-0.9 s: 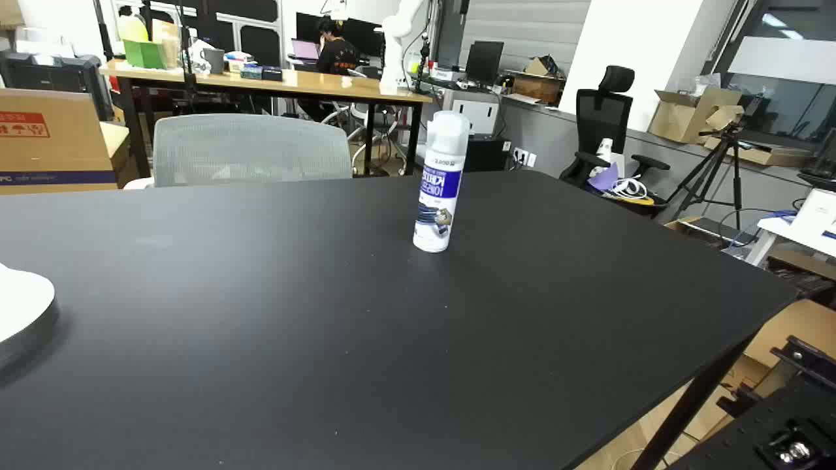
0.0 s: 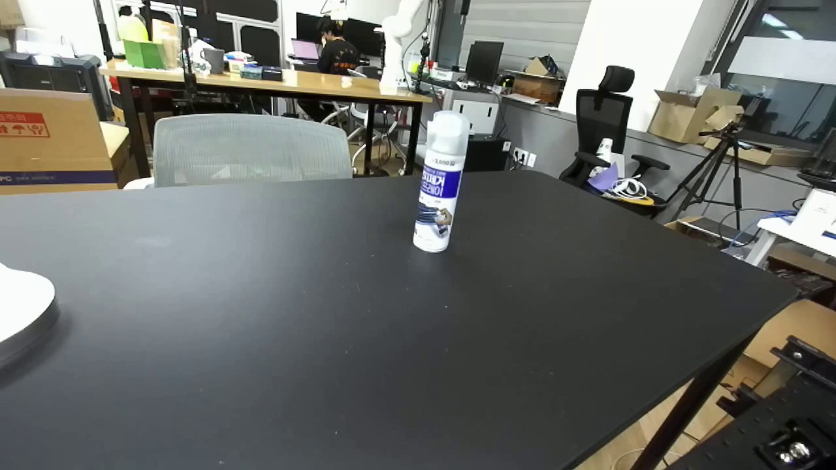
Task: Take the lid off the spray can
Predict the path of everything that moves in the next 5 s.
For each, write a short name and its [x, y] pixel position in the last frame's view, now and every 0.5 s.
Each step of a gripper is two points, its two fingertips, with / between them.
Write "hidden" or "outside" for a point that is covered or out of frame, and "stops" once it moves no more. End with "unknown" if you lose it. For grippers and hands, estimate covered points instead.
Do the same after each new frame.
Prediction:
translucent plastic lid: [447, 133] [447, 133] [447, 133] [447, 133] [447, 133] [447, 133] [451, 133] [453, 131] [434, 115] [417, 84] [412, 116]
gripper: [455, 11]/outside [490, 42]/[413, 35] [491, 72]/[427, 66] [480, 90]/[420, 85] [471, 102]/[411, 98] [479, 117]/[419, 113] [482, 134]/[431, 131] [477, 135]/[434, 132] [457, 116]/[412, 107] [446, 79]/[396, 66] [440, 113]/[384, 103]

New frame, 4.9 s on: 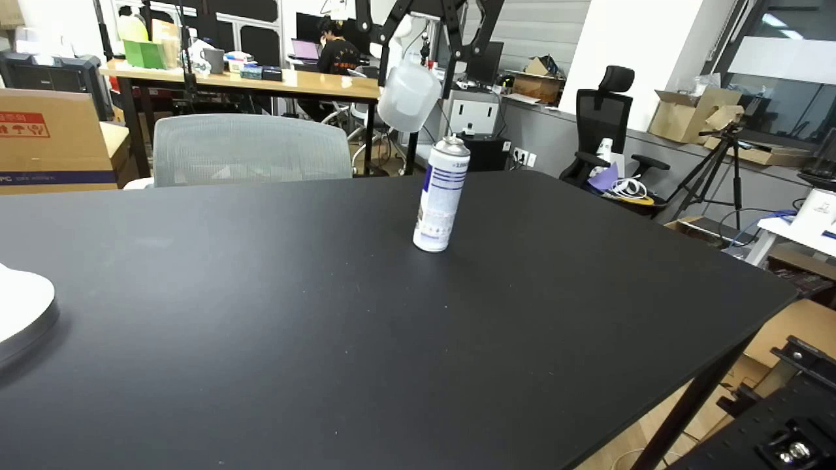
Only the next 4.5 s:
translucent plastic lid: [409, 97] [422, 171] [438, 206] [454, 237] [462, 259] [449, 257] [445, 256] [456, 273] [464, 285] [464, 285]
gripper: [440, 97]/[384, 86] [455, 167]/[397, 162] [486, 229]/[431, 228] [497, 253]/[444, 250] [492, 256]/[441, 252] [472, 255]/[423, 246] [470, 254]/[421, 245] [483, 271]/[435, 263] [494, 283]/[437, 275] [486, 265]/[420, 258]

